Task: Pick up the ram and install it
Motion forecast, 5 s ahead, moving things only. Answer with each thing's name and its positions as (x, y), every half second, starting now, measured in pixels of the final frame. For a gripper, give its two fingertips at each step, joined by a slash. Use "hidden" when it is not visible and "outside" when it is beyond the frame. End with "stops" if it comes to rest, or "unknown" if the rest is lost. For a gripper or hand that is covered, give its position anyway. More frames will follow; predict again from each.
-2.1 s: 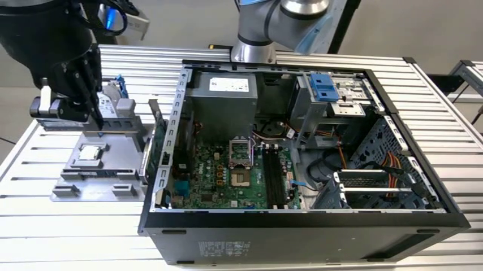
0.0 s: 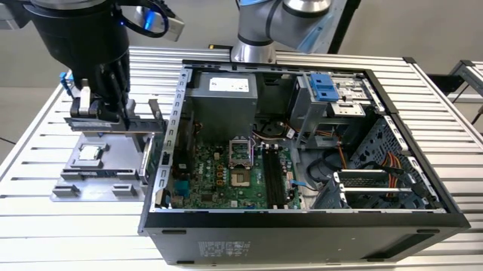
RAM stick: (113, 125) (119, 125) (126, 125) (132, 125) (138, 126) (144, 126) (151, 126) (158, 126) (164, 126) (171, 126) (175, 125)
gripper: (123, 126)/(123, 126) (129, 126)/(129, 126) (135, 126)/(135, 126) (141, 127)/(141, 127) (147, 127)/(147, 127) (153, 127)/(153, 127) (159, 127)/(159, 127) (165, 127)/(165, 127) (171, 126)/(171, 126) (177, 126)/(177, 126) (182, 126)/(182, 126)

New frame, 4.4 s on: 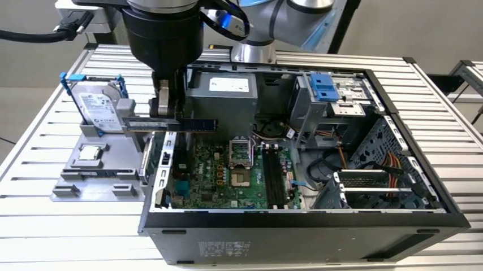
RAM stick: (170, 126) (174, 125) (178, 125) (183, 125) (188, 125) (192, 125) (195, 125) (196, 125) (201, 125) (205, 124) (210, 124)
gripper: (176, 126)/(176, 126) (181, 126)/(181, 126) (185, 126)/(185, 126) (190, 126)/(190, 126) (195, 126)/(195, 126) (199, 126)/(199, 126) (201, 126)/(201, 126) (202, 126)/(202, 126) (204, 126)/(204, 126) (210, 126)/(210, 126) (215, 126)/(215, 126)

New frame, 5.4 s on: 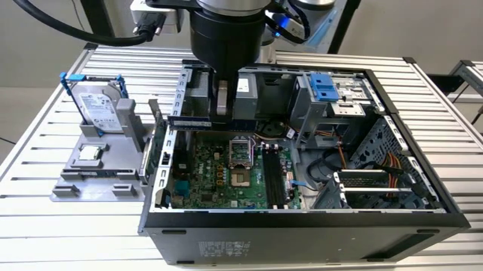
RAM stick: (214, 123) (218, 123) (221, 123) (224, 122) (227, 122) (230, 122) (233, 121) (237, 121) (241, 121) (244, 120) (248, 120)
gripper: (219, 126)/(219, 126) (223, 126)/(223, 126) (226, 125)/(226, 125) (229, 125)/(229, 125) (231, 124)/(231, 124) (234, 124)/(234, 124) (238, 124)/(238, 124) (241, 123)/(241, 123) (245, 123)/(245, 123) (249, 123)/(249, 123) (252, 122)/(252, 122)

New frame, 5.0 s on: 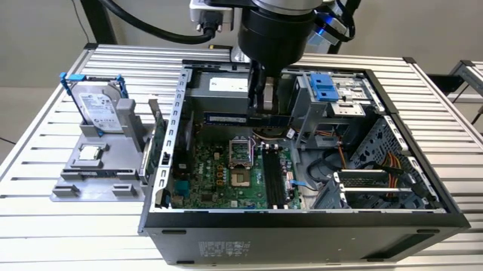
RAM stick: (248, 120) (251, 120) (254, 119) (258, 119) (261, 118) (264, 118) (267, 118) (270, 118) (272, 118) stops
gripper: (252, 122)/(252, 122) (256, 122)/(256, 122) (259, 121)/(259, 121) (262, 121)/(262, 121) (265, 121)/(265, 121) (268, 120)/(268, 120) (271, 120)/(271, 120) (273, 120)/(273, 120) (276, 120)/(276, 120) stops

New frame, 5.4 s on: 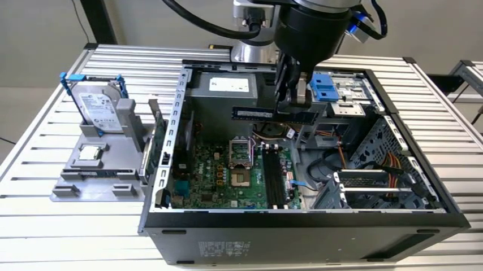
RAM stick: (275, 116) (274, 113) (276, 109) (280, 106) (284, 104) stops
gripper: (278, 117)/(278, 117) (278, 115)/(278, 115) (279, 111)/(279, 111) (282, 108)/(282, 108) (287, 106)/(287, 106) (291, 106)/(291, 106) stops

